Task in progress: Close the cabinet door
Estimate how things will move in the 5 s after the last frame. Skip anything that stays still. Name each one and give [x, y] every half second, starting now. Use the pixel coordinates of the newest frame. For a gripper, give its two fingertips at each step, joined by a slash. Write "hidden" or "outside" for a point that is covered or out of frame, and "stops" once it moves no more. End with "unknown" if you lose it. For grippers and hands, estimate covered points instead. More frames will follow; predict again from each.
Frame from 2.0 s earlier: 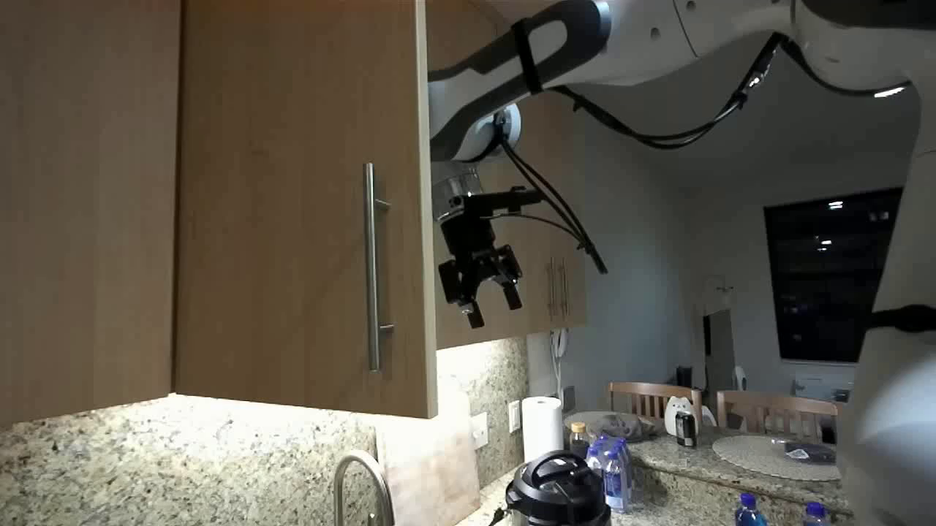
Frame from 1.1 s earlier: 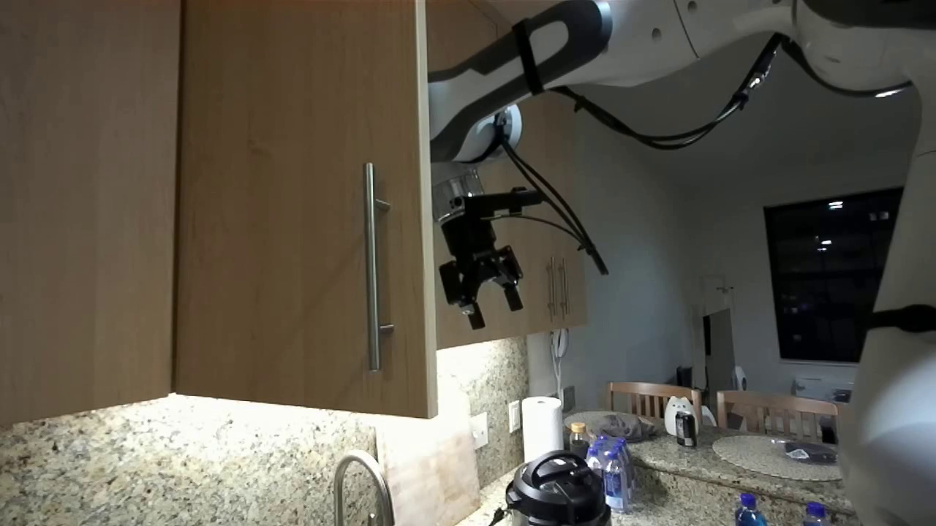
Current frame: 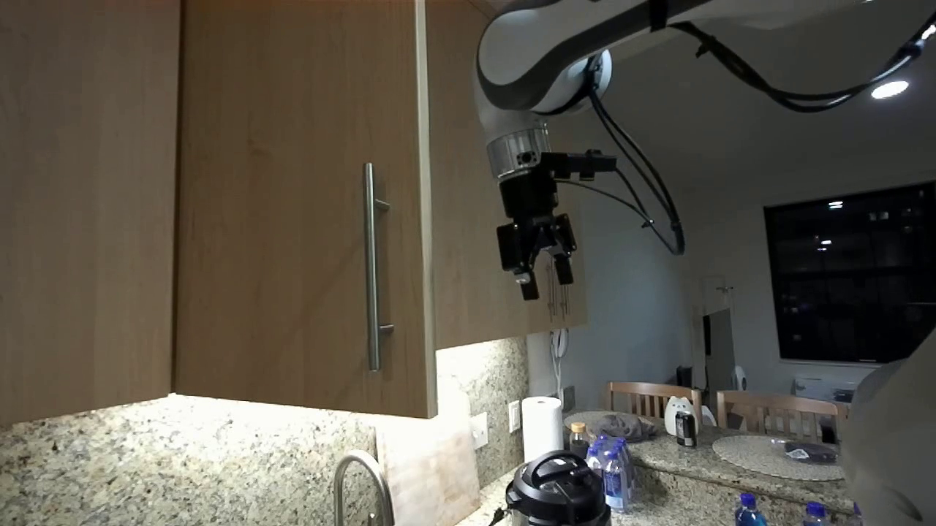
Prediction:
gripper: [566, 284]/[533, 299] [604, 253]/[575, 266] [608, 222]/[584, 232] [589, 196]/[573, 207] [545, 186]/[545, 193] [522, 191]/[524, 194] [517, 157]/[518, 158] [496, 149]/[498, 150] [468, 136]/[471, 137] [404, 119]/[405, 120] [359, 112]/[357, 113]

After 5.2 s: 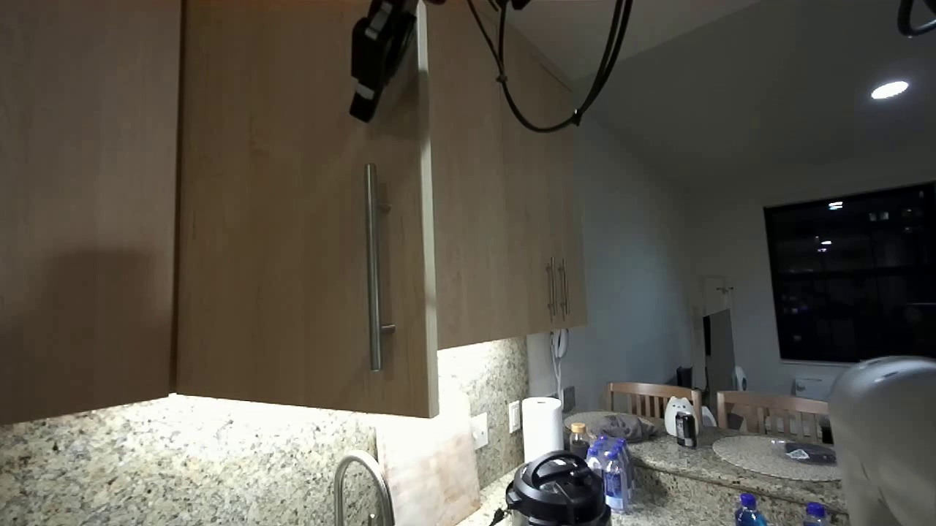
wooden cabinet door with metal handle: [306, 203] [312, 201] [317, 199] [320, 197] [318, 195] [316, 194] [311, 193] [305, 191] [298, 190] [292, 190] [288, 190]
gripper: [363, 114]/[361, 116] [385, 128]/[383, 130] [414, 141]/[411, 142] [437, 157]/[434, 158] [428, 169]/[425, 170] [423, 176]/[420, 176] [419, 185]/[416, 186] [416, 194]/[413, 194] [413, 196]/[411, 197] [406, 198]/[403, 199] [406, 206]/[403, 207]

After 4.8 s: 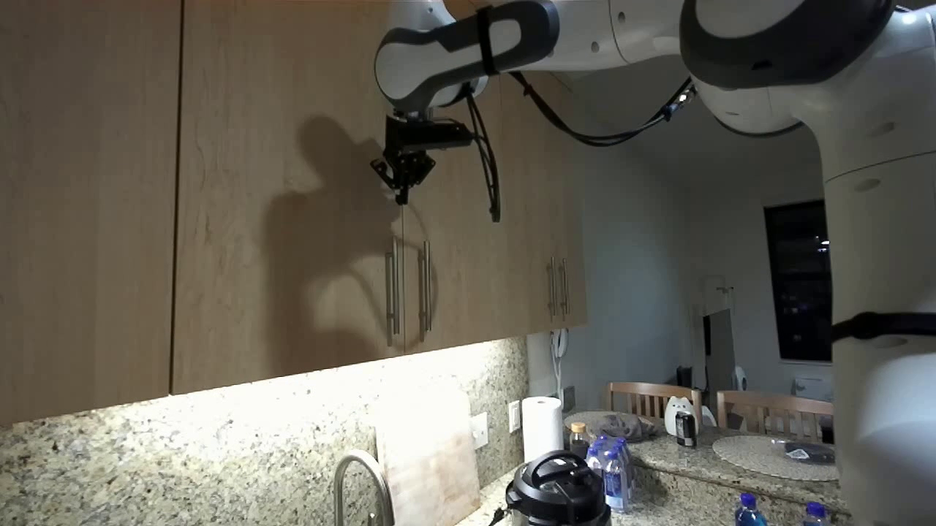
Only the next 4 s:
gripper: [404, 201]/[401, 202] [415, 225]/[413, 226] [449, 262]/[446, 262] [480, 306]/[477, 307] [509, 336]/[507, 337] [545, 348]/[543, 349] [573, 350]/[570, 350] [610, 342]/[604, 345] [657, 347]/[650, 355]

